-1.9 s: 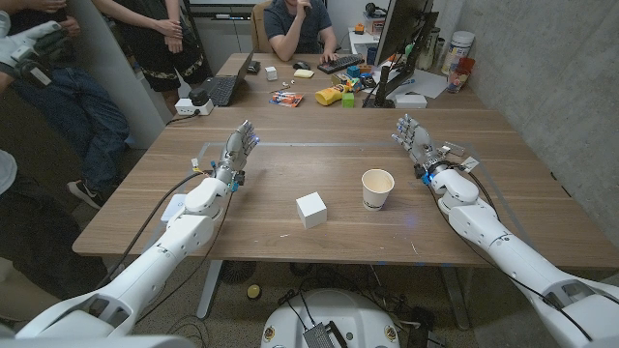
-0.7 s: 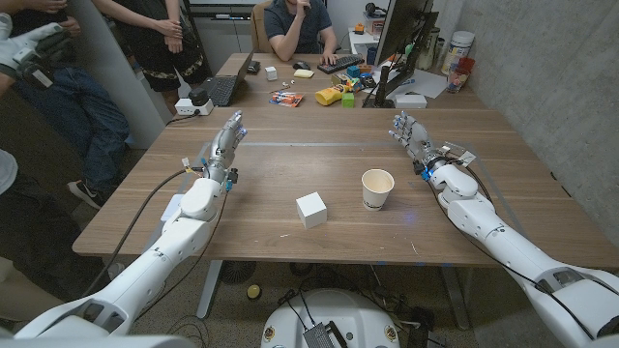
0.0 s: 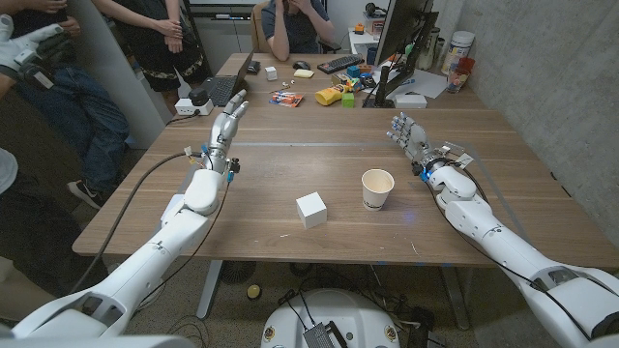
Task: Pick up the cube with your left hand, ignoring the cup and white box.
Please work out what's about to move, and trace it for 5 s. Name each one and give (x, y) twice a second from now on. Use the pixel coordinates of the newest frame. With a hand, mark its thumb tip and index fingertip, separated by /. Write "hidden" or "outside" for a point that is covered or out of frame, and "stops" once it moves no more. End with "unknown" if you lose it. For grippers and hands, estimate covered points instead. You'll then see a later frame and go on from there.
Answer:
left robot hand: (248, 102)/(245, 92) (255, 94)/(252, 81) (271, 90)/(273, 71) (286, 88)/(290, 67) (303, 88)/(309, 65) (322, 99)/(332, 71) (337, 117)/(356, 89) (344, 138)/(368, 113) (340, 155)/(368, 131) (334, 173)/(361, 154) (325, 186)/(349, 172)

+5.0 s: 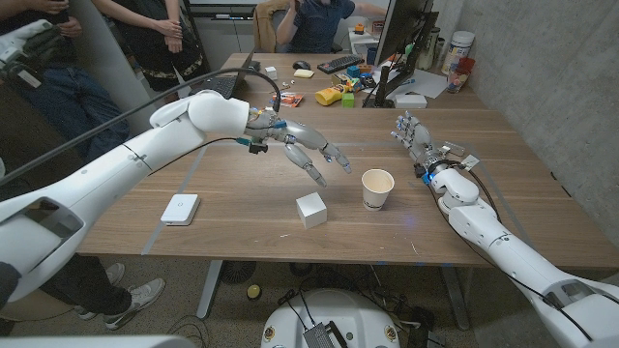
white cube: (311, 210) (311, 210) (311, 211) (311, 211) (311, 211) (311, 210) (310, 209) (308, 208) (309, 205) (312, 198) (314, 188)
left robot hand: (325, 186)/(349, 172) (320, 198)/(344, 184) (315, 210)/(339, 196) (309, 220)/(335, 205) (303, 223)/(334, 212) (299, 221)/(332, 218) (298, 219)/(329, 218) (297, 217)/(325, 219) (298, 212)/(324, 216) (300, 205)/(327, 207) (302, 194)/(330, 196)
right robot hand: (392, 133)/(398, 121) (394, 133)/(400, 121) (397, 133)/(402, 121) (399, 132)/(404, 121) (402, 132)/(408, 120) (405, 131)/(412, 120) stops

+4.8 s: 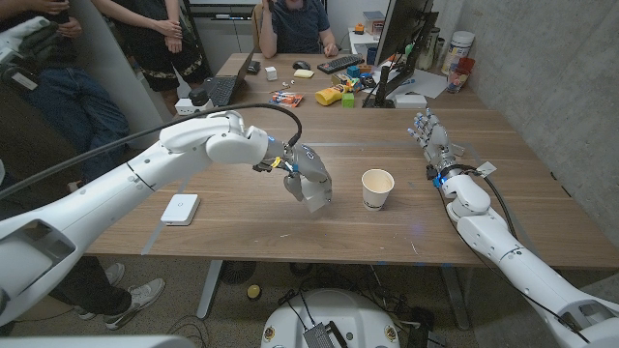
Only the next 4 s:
white cube: (313, 194) (316, 178) (319, 163) (321, 149) (322, 134) (321, 118) (319, 107) (316, 101) (315, 99)
left robot hand: (301, 200)/(329, 202) (304, 185)/(332, 186) (307, 170)/(335, 169) (309, 158)/(338, 155) (311, 145)/(340, 139) (311, 131)/(340, 124) (310, 120)/(339, 111) (308, 114)/(337, 103) (308, 112)/(337, 102)

